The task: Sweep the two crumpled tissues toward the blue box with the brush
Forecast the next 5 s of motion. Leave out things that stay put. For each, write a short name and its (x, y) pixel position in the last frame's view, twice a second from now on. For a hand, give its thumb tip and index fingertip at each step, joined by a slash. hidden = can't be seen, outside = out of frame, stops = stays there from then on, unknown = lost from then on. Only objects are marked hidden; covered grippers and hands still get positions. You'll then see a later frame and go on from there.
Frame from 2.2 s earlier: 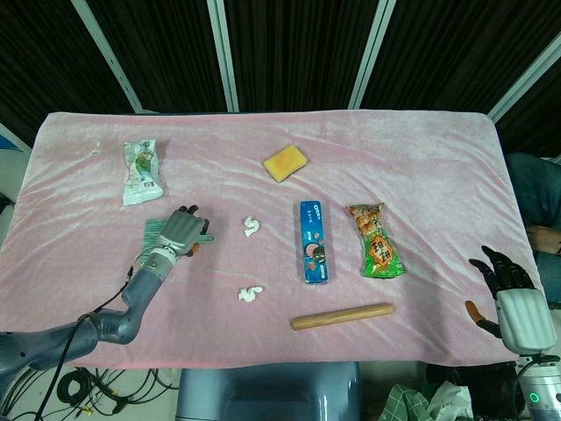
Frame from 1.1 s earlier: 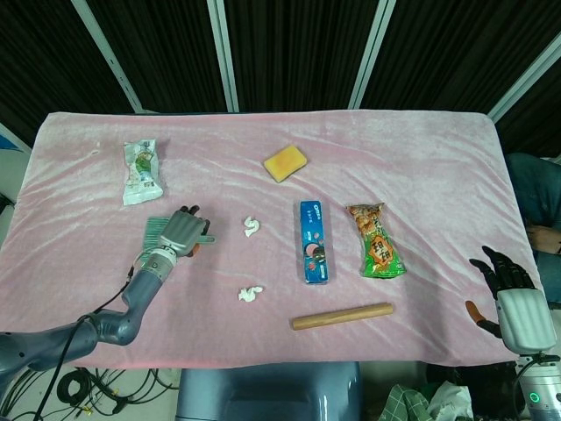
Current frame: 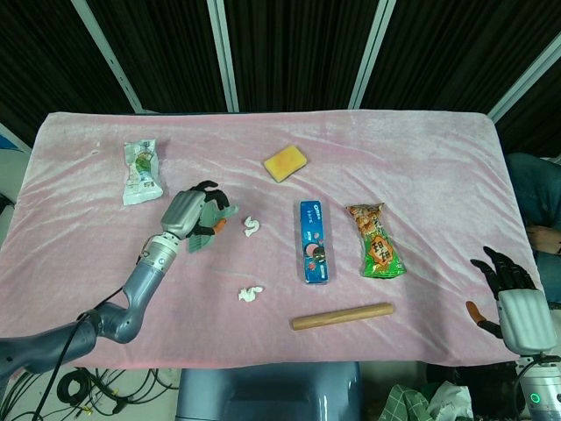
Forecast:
green hand brush: (209, 225) (231, 216) (250, 214) (271, 214) (286, 212) (282, 209) (240, 221) (214, 247) (221, 271) (236, 287) (246, 287)
crumpled white tissue: (252, 226) (252, 226) (252, 226) hidden hidden (292, 232) stops
left robot hand: (224, 220)/(226, 207) (245, 213)/(248, 200) (265, 212)/(268, 199) (283, 210)/(283, 197) (294, 206)/(292, 193) (289, 203)/(288, 189) (256, 219)/(259, 206) (230, 240)/(232, 227) (238, 265)/(241, 251) (253, 284)/(258, 271) (266, 284)/(269, 271)

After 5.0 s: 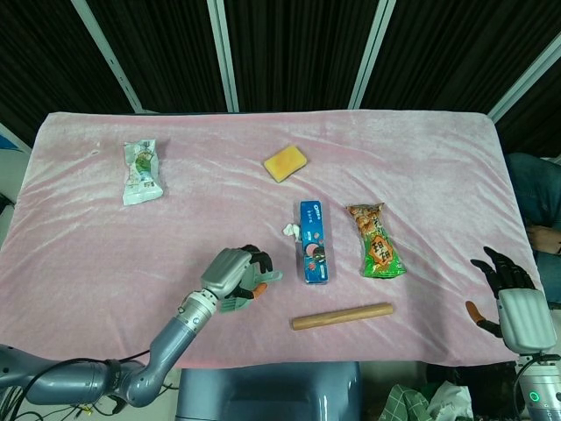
green hand brush: (246, 287) (267, 283) (290, 269) (307, 255) (283, 266) (275, 275) (287, 276) (306, 265) (302, 242) (252, 232) (197, 238)
crumpled white tissue: hidden hidden hidden (275, 289) (275, 289) (275, 289) hidden (297, 282) stops
left robot hand: (266, 284)/(269, 271) (283, 284)/(287, 270) (303, 268)/(304, 254) (315, 255)/(316, 240) (298, 264)/(302, 251) (291, 273)/(295, 260) (301, 276)/(304, 262) (320, 266)/(323, 252) (315, 244)/(317, 230) (270, 235)/(274, 221) (216, 239)/(221, 227)

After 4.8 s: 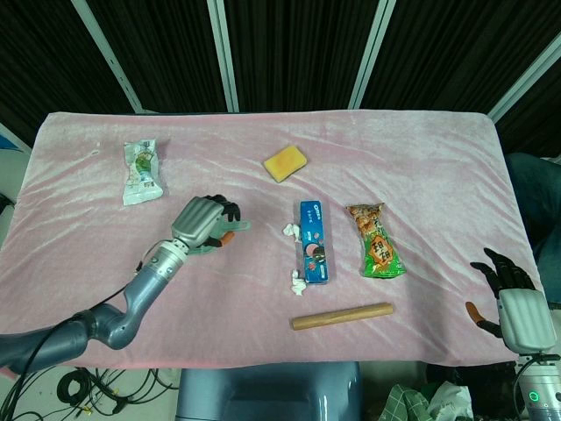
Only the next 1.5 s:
green hand brush: (213, 233) (183, 244) (188, 249) (188, 249)
left robot hand: (232, 233)/(238, 220) (198, 248)/(206, 229) (190, 256)/(208, 209) (174, 254)/(186, 204)

